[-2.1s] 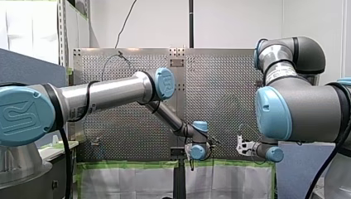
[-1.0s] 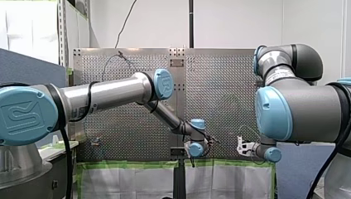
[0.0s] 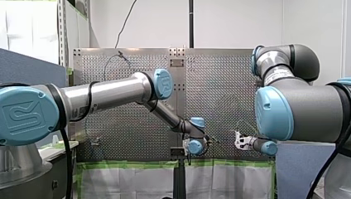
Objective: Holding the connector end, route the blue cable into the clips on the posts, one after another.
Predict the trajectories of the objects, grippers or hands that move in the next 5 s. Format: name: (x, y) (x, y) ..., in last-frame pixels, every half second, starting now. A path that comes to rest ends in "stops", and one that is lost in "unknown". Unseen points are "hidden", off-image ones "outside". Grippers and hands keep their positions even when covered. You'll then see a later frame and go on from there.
robot's left gripper: (208, 139) (207, 141) (207, 145) (209, 148) (213, 145) (216, 147) stops

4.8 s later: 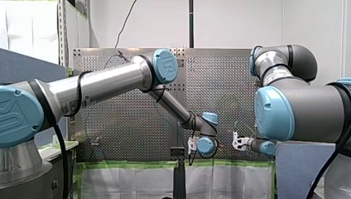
robot's left gripper: (216, 144) (216, 144) (217, 134) (216, 119) (209, 112) (202, 104) (194, 95) (186, 87) (177, 83) (172, 96) (167, 110)
robot's right gripper: (236, 140) (236, 140) (237, 140) (236, 140) (236, 141) (236, 141) (237, 141) (236, 141) (236, 142) (241, 142) (245, 130)

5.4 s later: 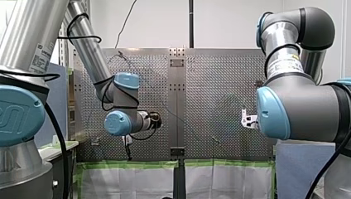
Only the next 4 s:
robot's right gripper: (248, 120) (249, 113) stops

